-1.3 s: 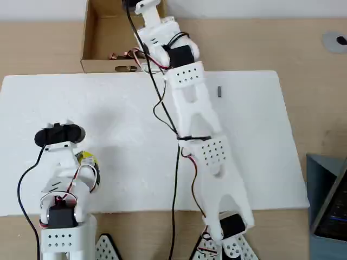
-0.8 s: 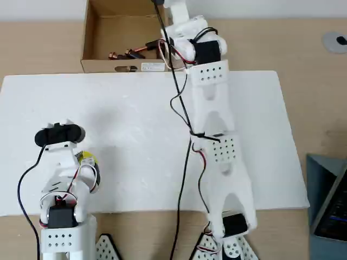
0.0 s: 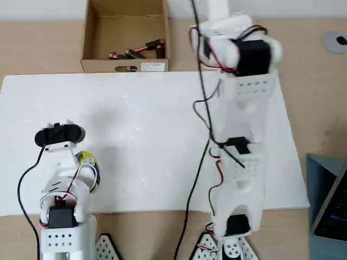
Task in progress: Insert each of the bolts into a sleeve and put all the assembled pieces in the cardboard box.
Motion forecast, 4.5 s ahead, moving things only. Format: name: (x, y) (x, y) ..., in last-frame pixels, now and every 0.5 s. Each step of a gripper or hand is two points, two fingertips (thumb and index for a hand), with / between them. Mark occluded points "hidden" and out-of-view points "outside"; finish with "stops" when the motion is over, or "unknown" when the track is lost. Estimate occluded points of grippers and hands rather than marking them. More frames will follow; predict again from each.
right gripper: outside outside (253, 47)/(273, 43) (243, 82)/(259, 78) (233, 117)/(246, 114) (229, 125)/(242, 122) stops
hand on the right: outside outside outside outside outside outside outside (327, 246)/(322, 257) (329, 234)/(321, 253) (331, 223)/(320, 248)

